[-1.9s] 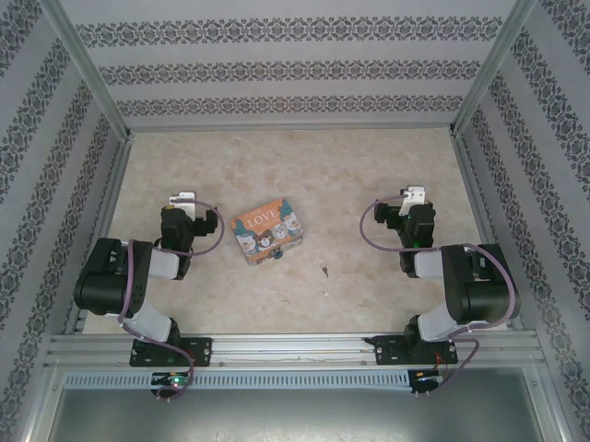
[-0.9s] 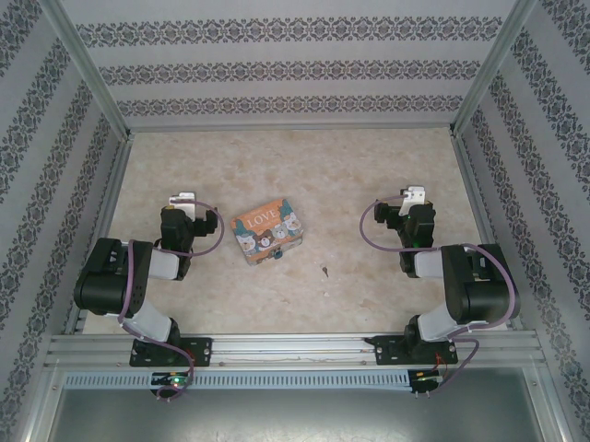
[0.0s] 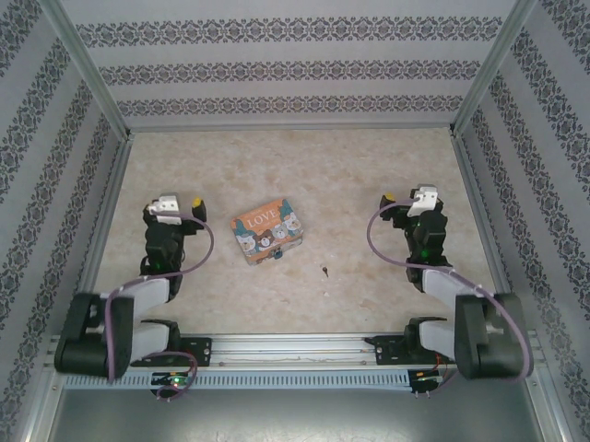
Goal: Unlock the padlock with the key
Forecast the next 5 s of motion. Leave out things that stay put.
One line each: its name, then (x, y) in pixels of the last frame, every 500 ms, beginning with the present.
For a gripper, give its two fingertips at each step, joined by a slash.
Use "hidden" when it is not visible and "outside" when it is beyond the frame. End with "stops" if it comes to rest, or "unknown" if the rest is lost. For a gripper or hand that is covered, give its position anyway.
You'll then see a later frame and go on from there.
orange LOVE tin box with bears: (267, 231) (267, 231) (267, 231) (271, 225) (276, 217) (282, 212) (286, 210) stops
small blue padlock: (277, 254) (277, 254) (277, 254) (278, 248) (280, 241) (278, 234) stops
robot's left gripper: (160, 202)/(194, 200) (173, 205)/(200, 194) (210, 248)/(228, 229) (236, 254)/(254, 237) (246, 239)/(263, 222) (254, 210)/(273, 194) (258, 199)/(278, 186) (236, 199)/(259, 189) (213, 232)/(237, 219) stops
robot's right gripper: (390, 194)/(423, 197) (372, 195)/(397, 200) (306, 213)/(329, 217) (282, 223)/(304, 227) (284, 217)/(304, 222) (291, 219)/(309, 224) (293, 221)/(313, 225) (319, 236)/(337, 236) (319, 268)/(333, 265) (317, 266)/(329, 262) (318, 269)/(327, 266)

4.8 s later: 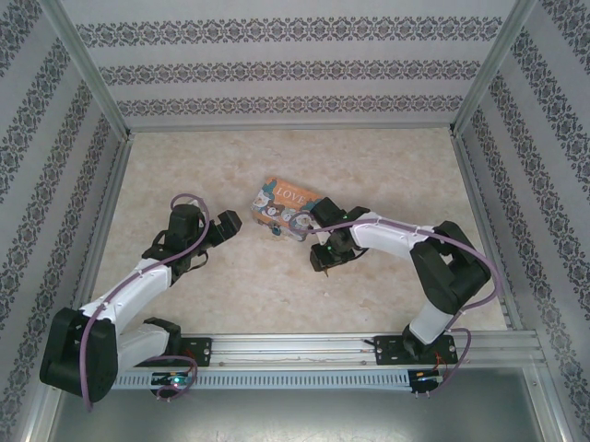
small key: (324, 271) (324, 271) (327, 269) hidden hidden (299, 200) (283, 202) (278, 202) (282, 200) (286, 198) (292, 194)
robot's left gripper: (212, 234)/(236, 220) (212, 233)/(236, 220) (212, 233)/(236, 219) (212, 228)/(235, 215) (229, 210)/(243, 195) (260, 204)/(258, 183) (286, 201)/(277, 180) (299, 199)/(289, 180) (292, 193)/(289, 185) (289, 188)/(289, 187) (289, 187)/(289, 186)
robot's right gripper: (318, 267)/(328, 264) (320, 269)/(327, 266) (324, 266)/(324, 266) (320, 253)/(320, 253) (312, 216)/(312, 216) (300, 198)/(300, 198) (292, 199)/(292, 199) (288, 201)/(288, 201) (288, 201)/(288, 201) (290, 199)/(290, 199) (292, 199)/(293, 200)

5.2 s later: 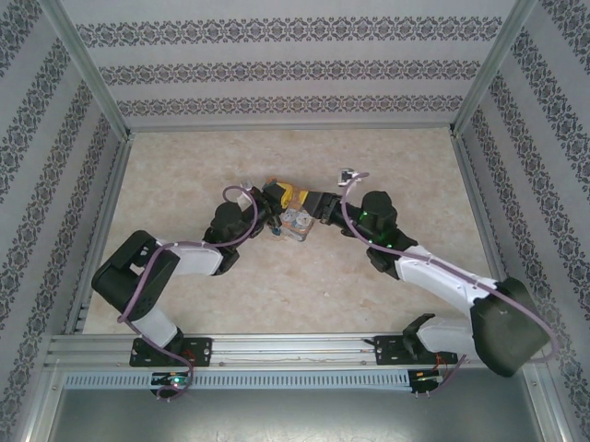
small key: (294, 192) (291, 180) (289, 188) (288, 189) (284, 194) (279, 199) (286, 201) (310, 202) (308, 202) (299, 196) (297, 202)
robot's left gripper: (289, 187)/(289, 187) (288, 181)/(289, 181) (285, 186)/(285, 186) (285, 188)/(285, 188) (285, 187)/(285, 187) (278, 186)/(286, 184) (241, 181)/(265, 179) (215, 198)/(244, 197) (210, 230)/(240, 227) (212, 237)/(241, 233) (227, 239)/(250, 235)
robot's right gripper: (301, 194)/(307, 195) (311, 199)/(319, 199) (290, 207)/(295, 206) (279, 207)/(283, 206) (274, 206)/(275, 206) (275, 205)/(275, 205) (289, 204)/(289, 204) (313, 205)/(313, 205) (311, 205)/(311, 205) (302, 198)/(302, 198) (299, 204)/(299, 204)

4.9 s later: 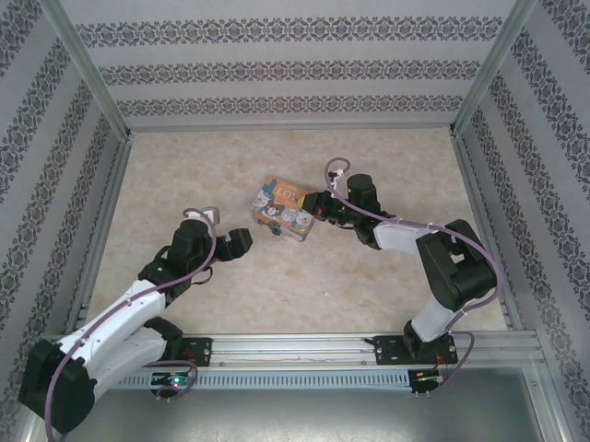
robot's left gripper: (224, 238)/(248, 234) (239, 239)/(259, 235) (245, 239)/(264, 235) (256, 236)/(272, 232) (259, 233)/(274, 230) (264, 229)/(276, 227) (269, 229)/(278, 227) (269, 229)/(279, 228) (263, 224)/(277, 227) stops

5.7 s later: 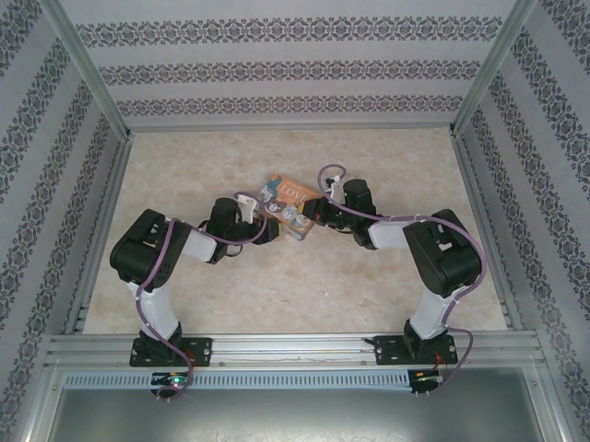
small key: (299, 207) (299, 207) (299, 207) (299, 207) (299, 207) (300, 208) (306, 215) (314, 226) (309, 238) (302, 243) (301, 241)
robot's left gripper: (272, 226)/(280, 227) (272, 226)/(281, 227) (273, 226)/(282, 227) (274, 226)/(283, 228) (276, 226)/(284, 228) (277, 227)/(283, 227) (278, 228)/(283, 227) (278, 231)/(283, 229) (280, 232)/(284, 229) (284, 231)/(287, 228) (285, 231)/(288, 228)
robot's right gripper: (300, 209)/(300, 209) (301, 209)/(301, 209) (300, 210)/(300, 210) (300, 210)/(300, 210) (300, 209)/(300, 209) (302, 210)/(302, 210) (315, 209)/(315, 209) (318, 227)/(318, 227) (310, 243)/(310, 243) (304, 250)/(304, 250) (304, 247)/(304, 247)

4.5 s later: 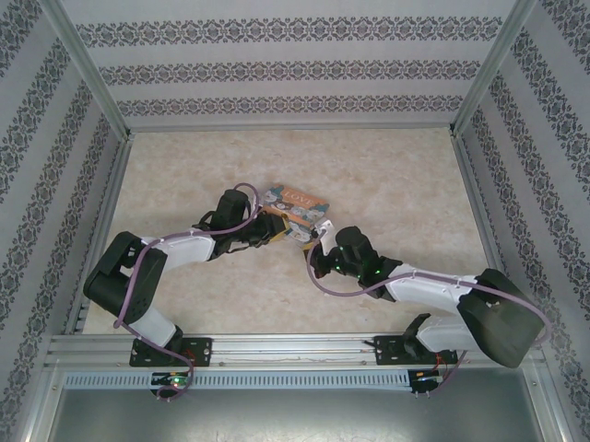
small key: (302, 243) (301, 241) (298, 238) (295, 234) (295, 234) (296, 235) (296, 235) (294, 233) (294, 232) stops
robot's right gripper: (304, 250)/(304, 250) (304, 247)/(304, 247) (300, 241)/(300, 241) (298, 238)/(298, 238) (298, 237)/(298, 237) (300, 239)/(300, 239) (300, 240)/(300, 239) (299, 238)/(299, 238) (297, 236)/(297, 236) (296, 235)/(296, 234) (294, 231)/(294, 231)

